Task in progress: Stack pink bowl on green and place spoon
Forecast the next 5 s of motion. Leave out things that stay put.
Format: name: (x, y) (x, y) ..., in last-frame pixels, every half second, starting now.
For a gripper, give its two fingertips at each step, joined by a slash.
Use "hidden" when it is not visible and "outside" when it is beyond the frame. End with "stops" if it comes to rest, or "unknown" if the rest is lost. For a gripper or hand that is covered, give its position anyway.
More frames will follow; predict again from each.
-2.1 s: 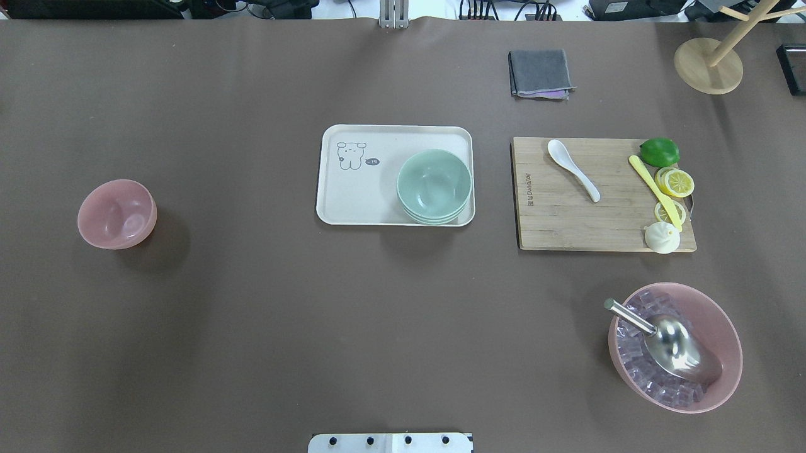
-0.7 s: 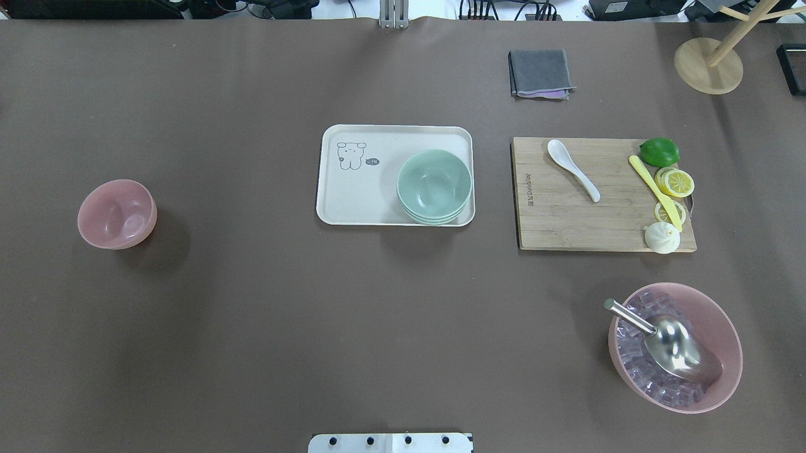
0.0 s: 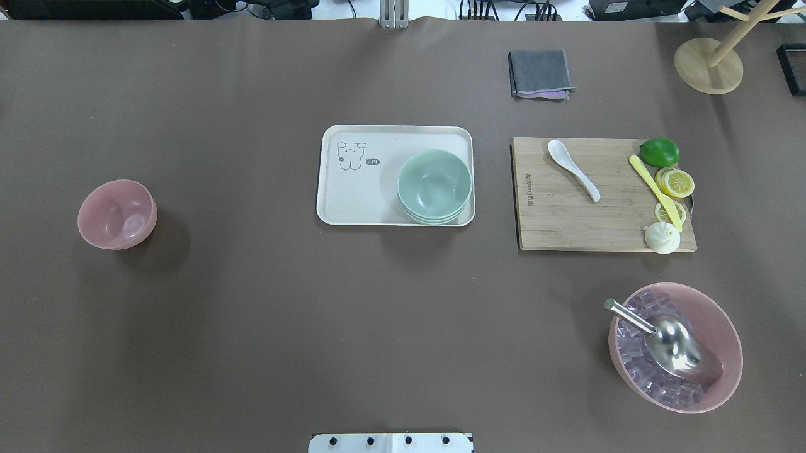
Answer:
small pink bowl: (117, 214) (117, 214) (117, 214) (117, 214) (120, 213) (127, 206) (145, 187) (160, 174) (186, 154) (216, 136) (269, 140)
robot's left gripper: outside outside/(36, 200) (52, 199)/(91, 204) (75, 205)/(96, 208) (82, 207)/(94, 209) (93, 203)/(94, 203) (111, 187)/(113, 187) (122, 177)/(123, 177) (147, 156)/(149, 155) (176, 142)/(178, 142) (226, 152)/(228, 151)

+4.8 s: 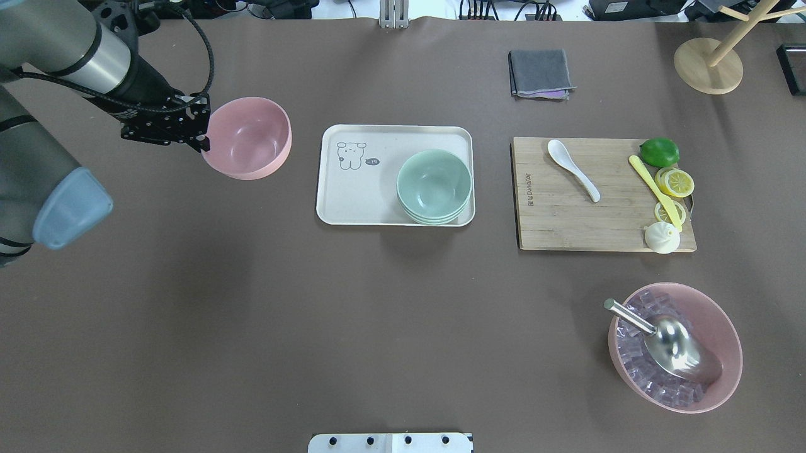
small pink bowl: (246, 137) (310, 147) (376, 159) (414, 161) (418, 162) (421, 162) (426, 165) (431, 171) (436, 176) stops
robot's left gripper: (205, 146)/(206, 145) (270, 158)/(271, 157) (336, 170)/(338, 169) (374, 172)/(376, 171) (379, 172)/(381, 172) (380, 173)/(382, 172) (385, 174)/(386, 173) (393, 178)/(395, 177) (398, 186)/(399, 185) (399, 189)/(400, 189) (401, 193)/(403, 193)

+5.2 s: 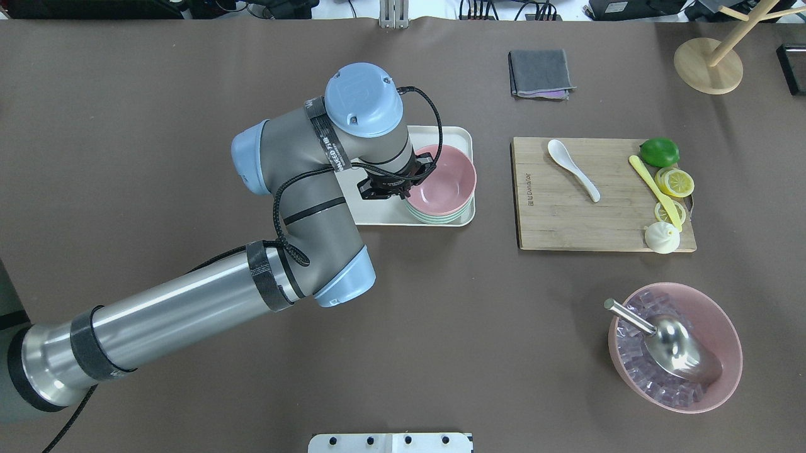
robot's left gripper: (402, 192)/(404, 192) (389, 189)/(409, 182) (292, 167)/(343, 157) (137, 135)/(191, 138) outside/(26, 133) outside outside outside stops
robot's right gripper: outside outside outside (801, 144)/outside (738, 147)/(779, 127) (678, 144)/(715, 120) (641, 145)/(678, 119) (609, 147)/(646, 121) (596, 151)/(631, 124) stops

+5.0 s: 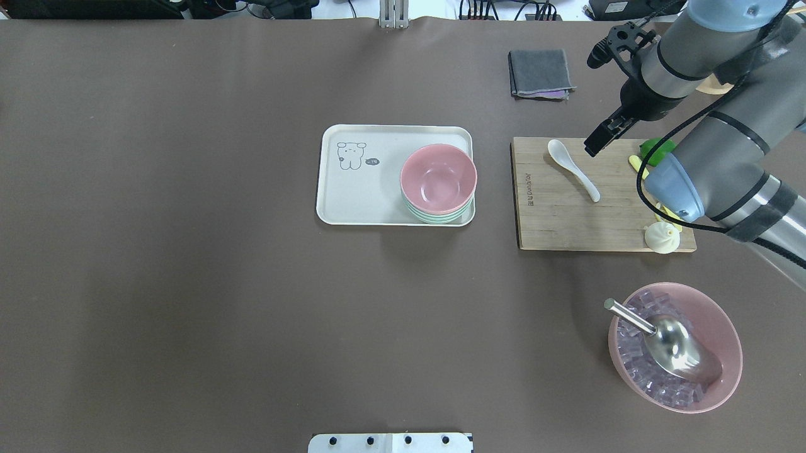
robot's right gripper: (591, 151)/(626, 125) (589, 152)/(623, 125) (585, 152)/(619, 125) (580, 151)/(615, 125) (578, 151)/(612, 124) (574, 151)/(608, 124) (563, 151)/(596, 125) (562, 162)/(594, 136) (576, 176)/(607, 153) (576, 187)/(603, 167) (575, 192)/(598, 176)

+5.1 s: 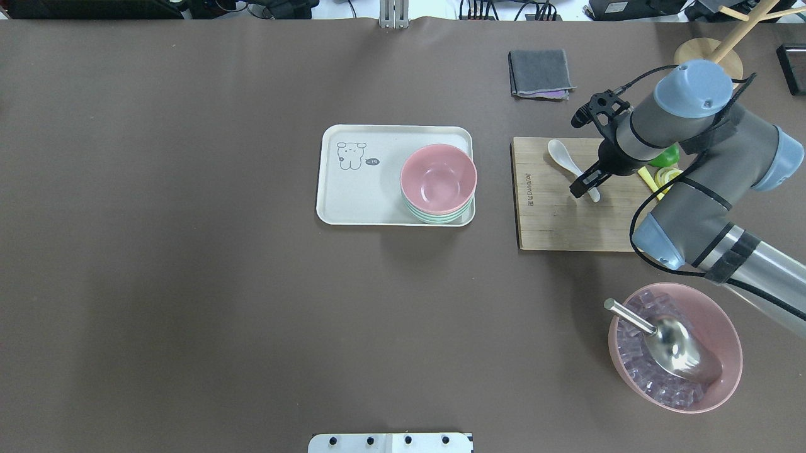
white soup spoon: (572, 167) (568, 162) (563, 154) (532, 124) (477, 142) (453, 189) (448, 199) (447, 197) stops
robot's right gripper: (575, 193)/(598, 176) (578, 192)/(592, 181) (577, 182)/(583, 177) (544, 145)/(552, 142) (476, 166)/(486, 164) (448, 210)/(458, 209) (448, 213)/(457, 212) (441, 207)/(465, 202) (441, 183)/(490, 175) (503, 125)/(554, 118) (613, 89)/(664, 78)

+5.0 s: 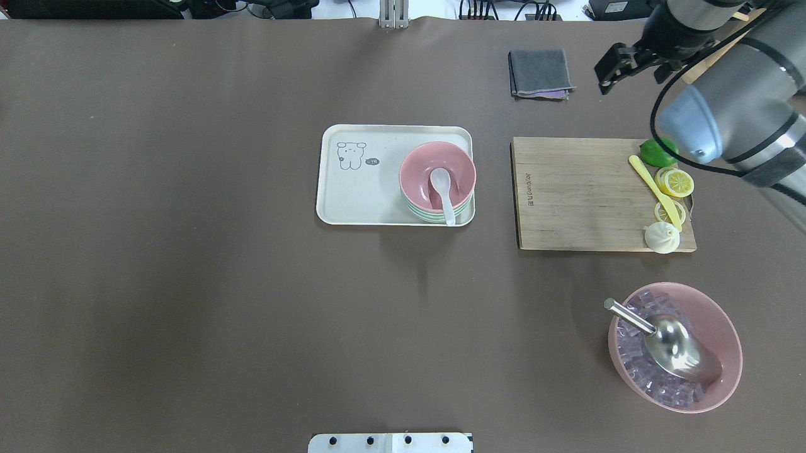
robot's right gripper: (602, 91)/(653, 80) (736, 91)/(787, 74) outside outside outside outside outside outside stops

